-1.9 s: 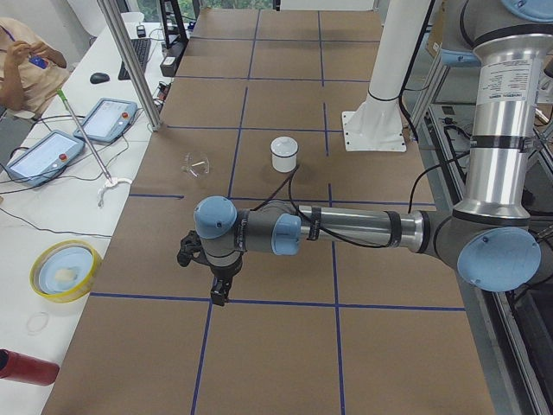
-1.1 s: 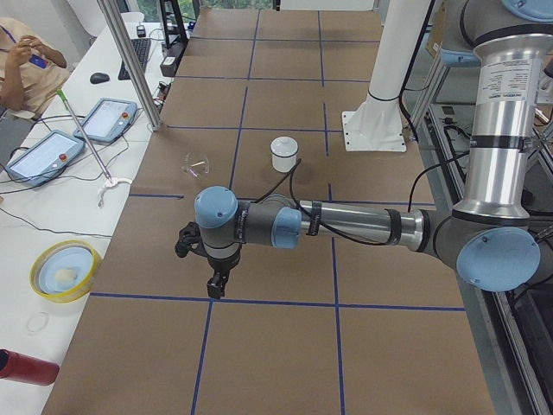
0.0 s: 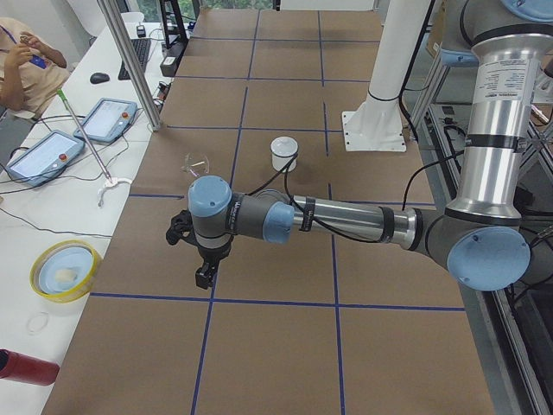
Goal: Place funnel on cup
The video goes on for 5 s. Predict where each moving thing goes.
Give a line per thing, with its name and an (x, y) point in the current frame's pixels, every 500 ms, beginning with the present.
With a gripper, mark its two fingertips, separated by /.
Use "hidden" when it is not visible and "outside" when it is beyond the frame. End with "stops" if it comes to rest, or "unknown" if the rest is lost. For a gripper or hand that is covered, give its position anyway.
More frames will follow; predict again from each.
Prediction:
robot's left gripper: (210, 284)/(225, 256) (198, 282)/(217, 256) (195, 285)/(212, 258) (202, 274)/(217, 248) (220, 230)/(229, 207) (256, 171)/(257, 151) (279, 148)/(277, 130) (286, 146)/(284, 130) (287, 146)/(285, 134) (287, 145)/(286, 136) (284, 140)/(283, 133)

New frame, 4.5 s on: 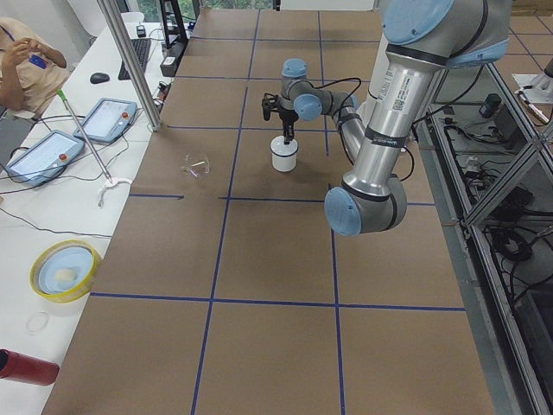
white round lid: (284, 145) (286, 156) (287, 167) (291, 177) (297, 185) stops
robot's left gripper: (287, 145)/(286, 137) (283, 139)/(283, 132) (286, 151)/(286, 145) (295, 178)/(295, 171) (301, 184)/(300, 177) (300, 187)/(300, 179) (283, 175)/(280, 155) (247, 161)/(238, 140) (217, 157)/(204, 139) (206, 162)/(191, 146) (194, 161)/(185, 151)

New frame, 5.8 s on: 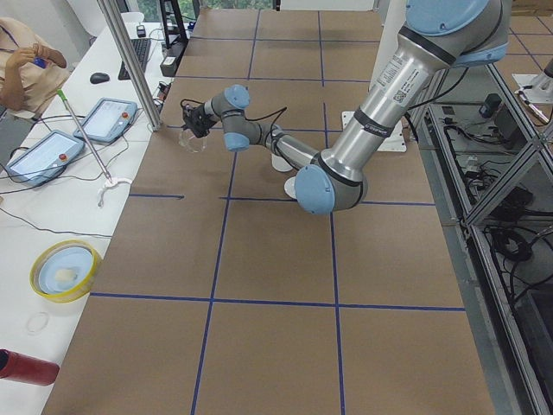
clear glass funnel: (193, 140) (221, 122) (256, 122) (277, 128) (286, 138) (285, 140) stops
robot's left gripper: (184, 134)/(184, 133) (206, 102)/(206, 102) (250, 105)/(250, 105) (278, 120)/(277, 120) (282, 131)/(282, 131) (281, 135)/(281, 134) (280, 137)/(280, 136) (281, 136)/(277, 125) (255, 138)/(259, 121) (217, 190)/(230, 171) (220, 276)/(234, 249)

